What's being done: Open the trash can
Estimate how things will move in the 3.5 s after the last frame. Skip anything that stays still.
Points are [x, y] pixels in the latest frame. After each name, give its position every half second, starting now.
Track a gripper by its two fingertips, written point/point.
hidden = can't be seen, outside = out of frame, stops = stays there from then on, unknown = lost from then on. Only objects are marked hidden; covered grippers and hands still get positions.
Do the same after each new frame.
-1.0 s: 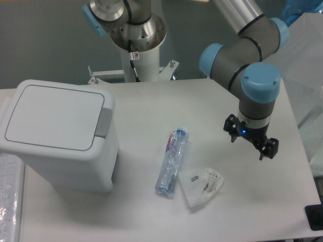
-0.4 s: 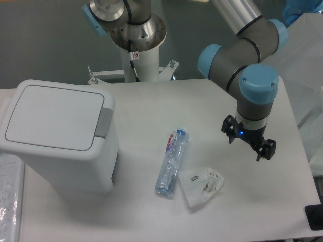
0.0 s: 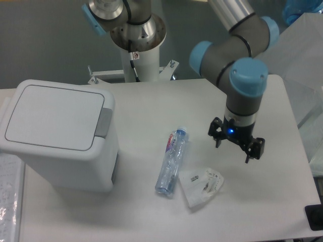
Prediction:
white trash can lid: [55, 117] [55, 117] [55, 117] [55, 117] [55, 117] [17, 93] [12, 92] [10, 92]
gripper: [245, 161]/[218, 147] [212, 152]/[177, 144] [170, 144]/[133, 133] [146, 137]/[110, 123] [144, 138]/[109, 125] [144, 140]/[110, 126] [169, 149]/[130, 137] [220, 168]/[185, 161]

